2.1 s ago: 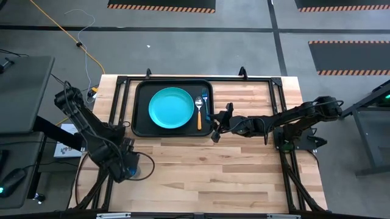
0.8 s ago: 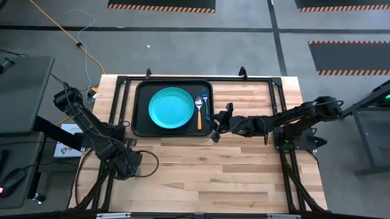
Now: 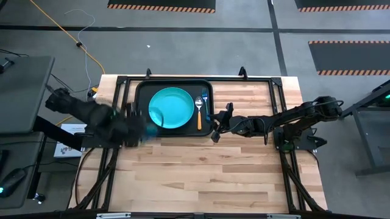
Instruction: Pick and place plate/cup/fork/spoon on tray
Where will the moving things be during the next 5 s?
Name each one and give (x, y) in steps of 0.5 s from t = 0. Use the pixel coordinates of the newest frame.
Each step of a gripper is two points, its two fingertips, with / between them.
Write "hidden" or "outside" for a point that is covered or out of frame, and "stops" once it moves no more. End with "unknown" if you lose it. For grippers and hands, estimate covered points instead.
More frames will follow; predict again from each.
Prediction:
translucent blue cup: (147, 131) (143, 86) (142, 85) (144, 87) stops
left gripper: (146, 127)/(146, 123) (141, 82)/(139, 80) (140, 82)/(137, 80) (142, 84)/(139, 82) (143, 86)/(141, 84) (144, 87)/(140, 84) (146, 88)/(137, 83) (147, 79)/(137, 74) (155, 67)/(148, 61) (157, 105)/(157, 95) (148, 130)/(149, 116)

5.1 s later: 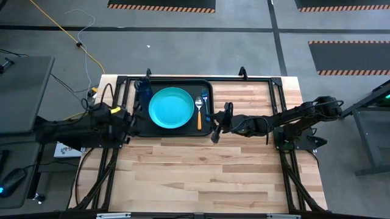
left gripper: (146, 134)/(147, 119) (149, 136)/(145, 114) (152, 133)/(143, 110) (154, 129)/(142, 108) stops
right gripper: (205, 115)/(205, 120) (206, 115)/(205, 120) (213, 118)/(212, 122) (223, 122)/(223, 123) (233, 117)/(233, 119) (237, 118)/(237, 120) (240, 119)/(240, 121) stops

